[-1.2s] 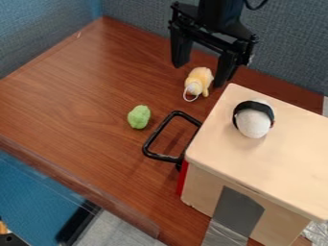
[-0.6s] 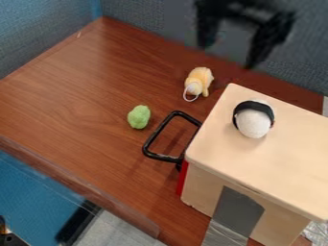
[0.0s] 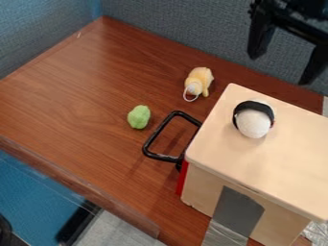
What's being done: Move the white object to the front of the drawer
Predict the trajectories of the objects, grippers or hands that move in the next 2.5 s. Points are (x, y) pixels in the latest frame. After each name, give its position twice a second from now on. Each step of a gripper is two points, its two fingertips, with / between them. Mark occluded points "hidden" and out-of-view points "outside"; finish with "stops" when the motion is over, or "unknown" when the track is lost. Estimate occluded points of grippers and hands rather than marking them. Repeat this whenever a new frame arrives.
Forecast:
white plush with black band: (254, 118) (254, 118) (253, 118) (245, 115) (208, 90) (173, 66)
black robot gripper: (254, 57)/(302, 84) (244, 84)/(288, 115) (231, 102)/(271, 135) (224, 110)/(251, 134) (191, 90)/(212, 106) (157, 67)/(177, 79)

